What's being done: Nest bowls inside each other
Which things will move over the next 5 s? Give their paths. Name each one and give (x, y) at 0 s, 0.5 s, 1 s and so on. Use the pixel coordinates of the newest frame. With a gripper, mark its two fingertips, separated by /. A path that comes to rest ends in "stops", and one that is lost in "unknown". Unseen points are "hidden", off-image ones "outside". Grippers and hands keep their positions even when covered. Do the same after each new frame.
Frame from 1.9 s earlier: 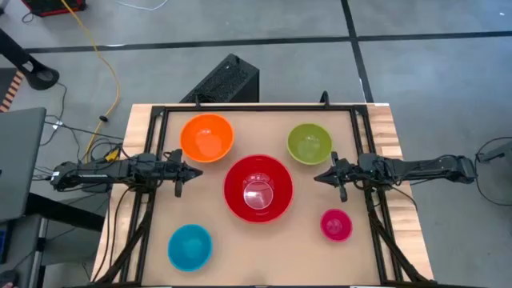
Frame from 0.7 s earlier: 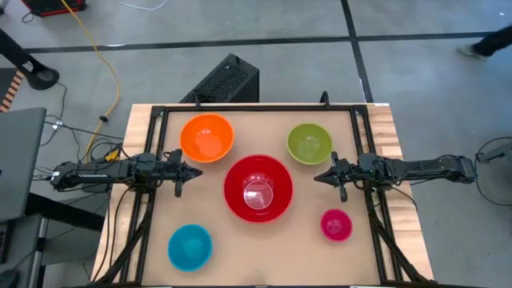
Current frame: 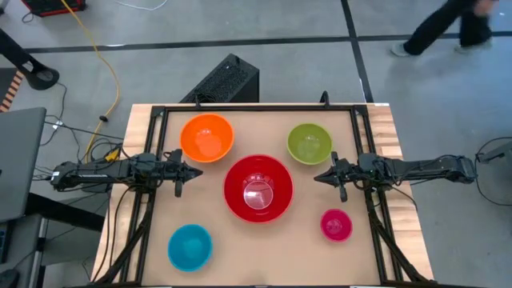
orange bowl: (206, 138) (206, 138) (206, 138) (206, 138) (206, 138) (207, 137) (207, 137) (208, 137) (210, 138) (222, 121) (248, 123)
robot's left gripper: (202, 173)/(202, 173) (202, 164)/(202, 164) (200, 153)/(200, 153) (191, 139)/(191, 139) (181, 132)/(181, 132) (184, 136)/(185, 136) (183, 136)/(187, 137) (184, 138)/(188, 140) stops
robot's right gripper: (314, 180)/(314, 180) (314, 180)/(314, 180) (313, 170)/(313, 169) (297, 150)/(297, 149) (249, 126)/(250, 124) (230, 124)/(237, 117) (228, 134)/(237, 127) (228, 136)/(232, 132) (227, 128)/(227, 128) (239, 103)/(239, 103) (262, 97)/(263, 97)

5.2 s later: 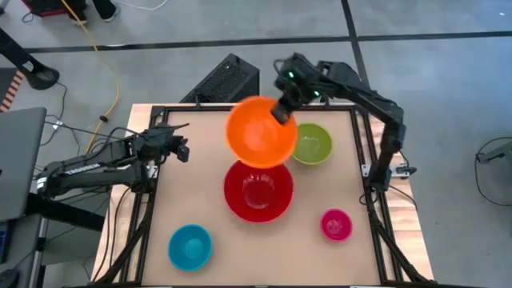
orange bowl: (261, 132) (262, 169) (256, 187) (254, 192) (255, 191) stops
robot's left gripper: (184, 137)/(188, 139) (197, 136)/(201, 138) (200, 138)/(203, 141) (200, 138)/(203, 141) (200, 138)/(203, 140) stops
robot's right gripper: (275, 110)/(275, 110) (270, 152)/(270, 152) (267, 168)/(267, 168) (267, 172)/(267, 171) (268, 169)/(268, 169) (267, 170)/(269, 168) (266, 174)/(271, 169) (271, 169)/(277, 164) (288, 145)/(294, 140) (314, 125)/(320, 120) (321, 134)/(326, 129)

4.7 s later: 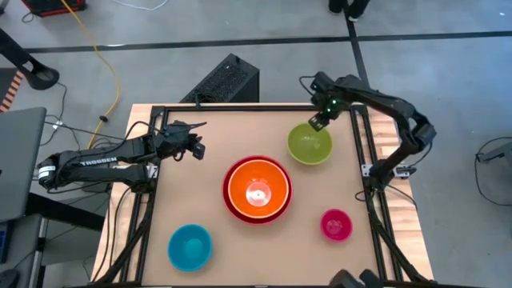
green bowl: (310, 143) (310, 143) (300, 145) (290, 146) (271, 157) (254, 183) (256, 190) stops
robot's left gripper: (198, 135)/(201, 137) (198, 135)/(201, 137) (197, 135)/(201, 137) (196, 134)/(200, 136) (197, 134)/(200, 136) (199, 137)/(202, 140) (199, 138)/(202, 141) (199, 138)/(202, 141) (199, 138)/(202, 141) (199, 138)/(202, 141) (210, 170)/(211, 174)
robot's right gripper: (318, 126)/(324, 121) (318, 135)/(322, 130) (318, 133)/(319, 133) (311, 129)/(311, 128) (283, 142)/(283, 141) (265, 172)/(265, 172) (268, 178)/(268, 177) (270, 179)/(270, 178) (268, 177)/(272, 174) (262, 172)/(268, 168) (267, 184)/(272, 178)

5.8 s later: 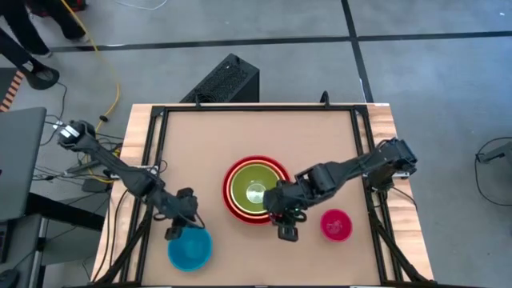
blue bowl: (190, 247) (190, 248) (195, 239) (220, 186) (228, 177) (236, 167) (246, 168) (257, 182) stops
robot's left gripper: (196, 221)/(195, 226) (197, 225)/(196, 230) (200, 226)/(200, 226) (211, 160)/(211, 160) (211, 149)/(211, 149) (218, 146)/(219, 146) (224, 149)/(227, 153) (205, 143)/(209, 149) (210, 163)/(211, 167) stops
robot's right gripper: (273, 226)/(273, 216) (273, 226)/(272, 216) (266, 214)/(266, 205) (240, 180)/(244, 173) (240, 158)/(245, 152) (244, 151)/(247, 148) (262, 152)/(262, 152) (265, 170)/(265, 170) (263, 176)/(263, 176) stops

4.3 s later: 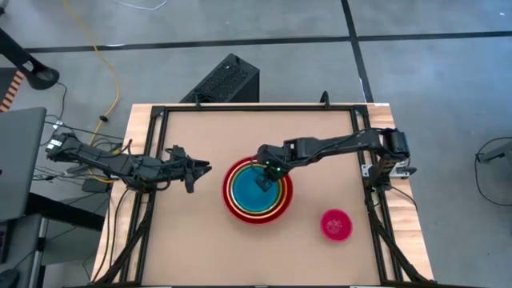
small pink bowl: (336, 225) (336, 225) (336, 225) (336, 225) (336, 225) (336, 225) (336, 225) (336, 227) (330, 232) (292, 212) (255, 188)
robot's right gripper: (264, 178)/(264, 178) (265, 176)/(266, 175) (264, 177)/(267, 175) (267, 178)/(273, 173) (287, 183)/(293, 177) (328, 212)/(331, 202) (336, 217)/(335, 208) (333, 220)/(332, 212) (332, 222)/(332, 222) (287, 198)/(287, 198) (260, 179)/(260, 179)

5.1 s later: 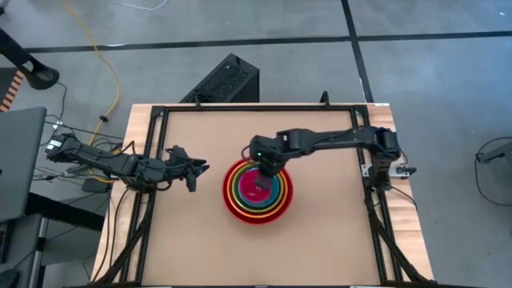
robot's left gripper: (207, 161)/(209, 165) (207, 162)/(209, 166) (207, 162)/(209, 165) (207, 161)/(209, 165) (207, 161)/(209, 165) (207, 161)/(209, 165) (207, 161)/(210, 165) (203, 153)/(204, 157) (197, 149)/(198, 154) (204, 160)/(204, 164) (204, 161)/(204, 164)
robot's right gripper: (259, 177)/(259, 177) (262, 174)/(262, 174) (264, 174)/(264, 174) (264, 177)/(264, 177) (264, 179)/(264, 178) (264, 181)/(267, 176) (264, 176)/(267, 170) (287, 176)/(286, 168) (311, 164)/(310, 158) (322, 165)/(321, 160) (321, 172)/(320, 167)

